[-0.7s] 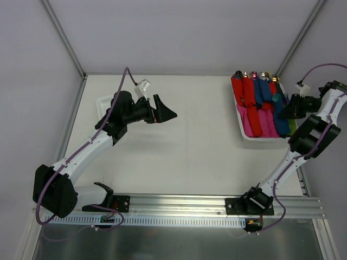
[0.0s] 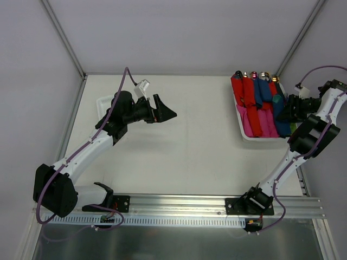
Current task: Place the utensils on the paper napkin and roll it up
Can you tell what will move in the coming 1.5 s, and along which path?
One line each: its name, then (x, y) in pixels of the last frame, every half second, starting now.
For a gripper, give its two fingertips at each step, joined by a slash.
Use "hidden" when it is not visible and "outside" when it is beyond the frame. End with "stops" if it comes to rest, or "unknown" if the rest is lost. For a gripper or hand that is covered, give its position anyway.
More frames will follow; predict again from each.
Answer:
robot's left gripper: (165, 114)/(176, 114) (161, 114)/(174, 112) (147, 119)/(162, 114) (139, 116)/(156, 114)
robot's right gripper: (277, 120)/(283, 122) (274, 116)/(284, 122) (285, 98)/(300, 100) (215, 112)/(227, 108)

